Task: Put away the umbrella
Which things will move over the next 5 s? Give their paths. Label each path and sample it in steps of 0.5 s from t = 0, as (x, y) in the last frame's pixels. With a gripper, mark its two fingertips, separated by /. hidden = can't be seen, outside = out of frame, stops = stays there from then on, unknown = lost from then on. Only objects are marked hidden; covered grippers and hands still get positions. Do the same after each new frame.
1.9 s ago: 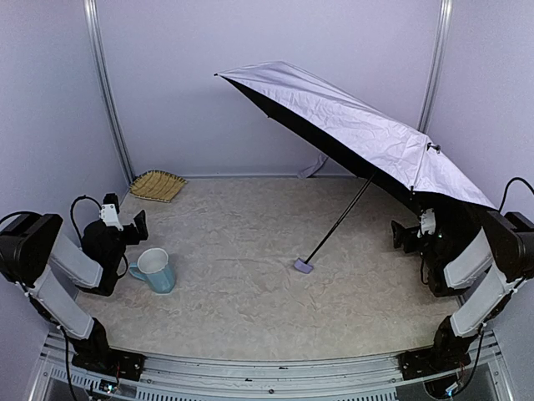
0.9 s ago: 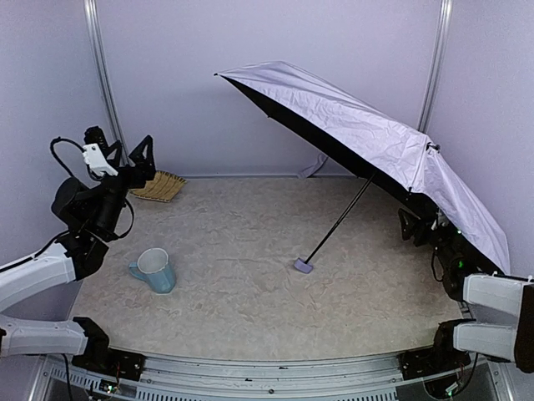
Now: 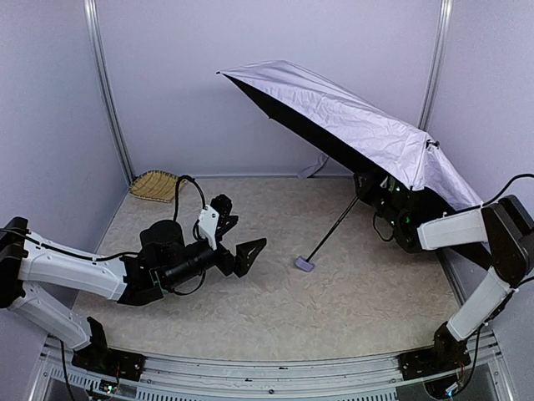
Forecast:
lavender folding umbrella: (372, 155) (351, 138) (301, 129) (273, 140) (266, 156) (263, 161) (260, 151) (259, 158) (262, 148) (263, 167) (271, 164)
robot's left gripper: (238, 219)/(265, 241) (247, 227)/(270, 253) (278, 219)/(289, 253) (292, 239)/(296, 253) (290, 243)/(290, 244) (284, 244)/(284, 245) (283, 243)/(284, 244) (282, 238)/(283, 239) (277, 230)/(278, 231) (273, 224)/(279, 227) (271, 215)/(283, 230)
robot's right gripper: (356, 174)/(362, 178) (334, 161)/(336, 162) (299, 137)/(299, 136) (273, 145)/(273, 145) (274, 140)/(272, 138) (291, 105)/(295, 106) (286, 94)/(290, 96) (284, 94)/(284, 94) (277, 104)/(289, 105) (281, 113)/(284, 113) (268, 117)/(270, 117)

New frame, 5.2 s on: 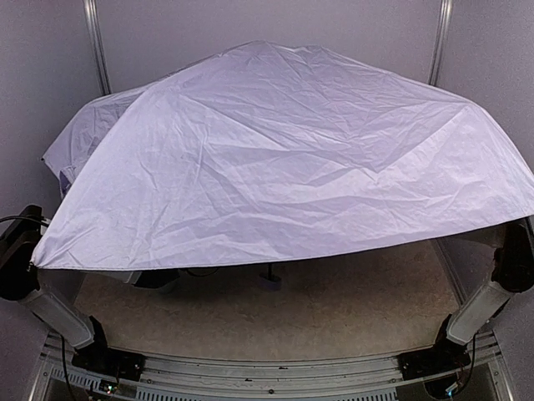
lavender folding umbrella: (274, 163) (274, 168) (275, 163) (277, 156) (274, 139) (267, 142) (261, 190) (260, 188) (260, 198) (263, 197) (265, 185)
robot's left gripper: (273, 219)/(282, 228) (281, 229)/(282, 230) (279, 228)/(280, 229) (279, 223)/(280, 224) (268, 199)/(269, 200) (261, 201)/(262, 201) (249, 173)/(250, 174) (243, 192)/(256, 208) (252, 208)/(253, 208) (249, 210)/(249, 211) (247, 210)/(247, 211)
robot's right gripper: (267, 116)/(268, 116) (272, 104)/(282, 105) (276, 97)/(290, 98) (282, 99)/(288, 99) (263, 95)/(268, 94) (250, 125)/(254, 125) (236, 162)/(240, 161) (242, 147)/(246, 145) (240, 148)/(245, 147) (242, 185)/(246, 183) (238, 186)/(242, 185)

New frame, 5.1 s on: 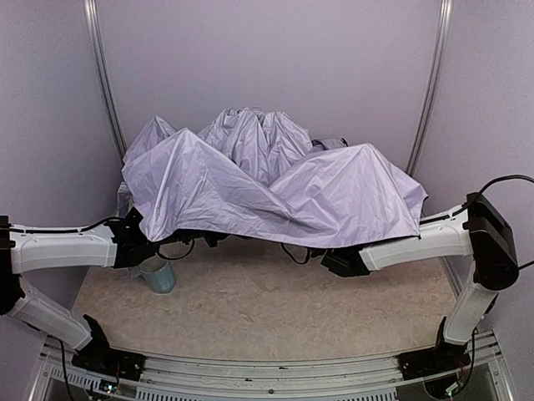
lavender folding umbrella: (265, 184) (267, 188) (287, 184) (324, 168) (384, 151) (333, 208) (302, 205) (274, 189) (255, 191) (255, 236) (252, 247)
robot's left gripper: (247, 210)/(247, 210) (245, 214)/(246, 215) (261, 220)/(262, 220) (271, 198)/(281, 224) (227, 216)/(223, 260) (248, 164)/(260, 198) (261, 175)/(265, 184) (226, 162)/(227, 164) (216, 159)/(216, 162) (236, 195)/(236, 199) (239, 205)/(238, 209)
robot's right gripper: (239, 186)/(243, 185) (241, 193)/(245, 193) (258, 193)/(262, 193) (311, 138)/(315, 137) (369, 125)/(374, 123) (293, 203)/(295, 198) (255, 224)/(262, 206) (307, 241)/(326, 205) (387, 128)/(405, 93) (248, 225)/(253, 184) (243, 245)/(240, 201)

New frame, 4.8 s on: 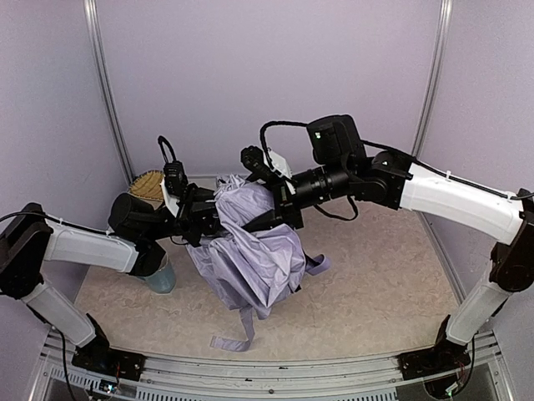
lavender folding umbrella: (253, 246) (251, 247) (254, 248) (280, 245) (313, 201) (326, 161) (334, 163) (346, 160) (316, 221) (313, 173) (305, 151)
robot's left gripper: (239, 200)/(239, 204) (242, 208)/(241, 212) (249, 205)/(248, 211) (236, 179)/(242, 209) (242, 216)/(245, 242) (290, 236)/(293, 267) (300, 254)/(300, 254) (291, 225)/(291, 225) (286, 202)/(286, 203) (250, 218)/(259, 235) (283, 232)/(284, 260)
robot's right gripper: (239, 235)/(237, 193) (236, 245)/(235, 209) (245, 233)/(248, 217) (273, 238)/(277, 225) (321, 157)/(329, 149) (333, 128)/(341, 122) (333, 127)/(339, 122) (352, 122)/(357, 117) (298, 190)/(300, 183) (317, 134)/(320, 129) (313, 106)/(317, 102)

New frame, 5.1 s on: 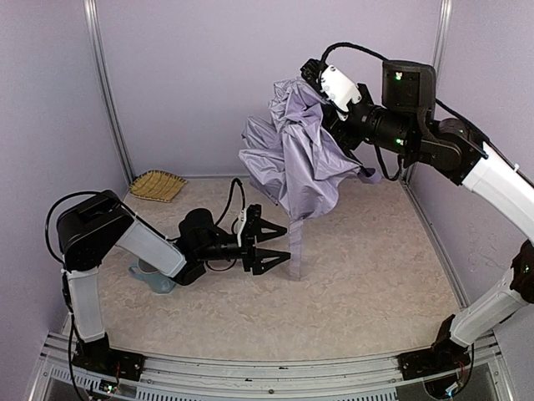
lavender folding umbrella: (302, 150) (302, 150) (310, 172) (290, 241) (285, 298) (282, 302) (277, 305) (276, 308) stops
robot's left gripper: (286, 231)/(289, 256) (299, 252)/(300, 265) (291, 217)/(292, 217) (285, 201)/(285, 201) (288, 236)/(288, 237) (250, 173)/(270, 197) (223, 173)/(249, 196) (252, 312)/(249, 361) (264, 317)/(264, 318) (251, 324)/(251, 325) (249, 340)/(247, 360)
robot's right gripper: (310, 108)/(314, 104) (309, 110)/(313, 105) (303, 148)/(305, 142) (278, 281)/(278, 274) (271, 338)/(271, 333) (267, 331)/(267, 326) (262, 328)/(262, 325) (258, 327)/(259, 324) (254, 327)/(255, 324) (248, 314)/(255, 289) (260, 269)/(276, 240)

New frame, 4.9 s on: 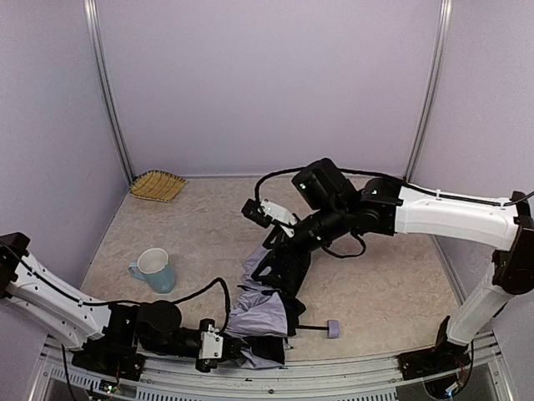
lavender folding umbrella: (273, 305) (271, 309) (270, 306) (290, 265) (346, 167) (357, 153) (306, 244) (273, 310) (275, 315) (278, 311) (284, 303)
robot's left gripper: (251, 345)/(250, 351) (242, 323)/(241, 355) (237, 306)/(242, 337) (225, 270)/(242, 297) (221, 262)/(240, 289) (210, 252)/(233, 277) (201, 244)/(225, 268) (231, 294)/(241, 329) (250, 308)/(250, 347) (259, 321)/(259, 339) (265, 321)/(265, 330)
robot's right gripper: (254, 276)/(266, 246) (265, 332)/(273, 302) (261, 318)/(264, 308) (277, 275)/(278, 273) (357, 120)/(358, 118) (295, 228)/(295, 226) (257, 305)/(257, 304) (266, 341)/(266, 340) (271, 345)/(271, 344) (273, 343)/(274, 331) (291, 309)/(301, 285)

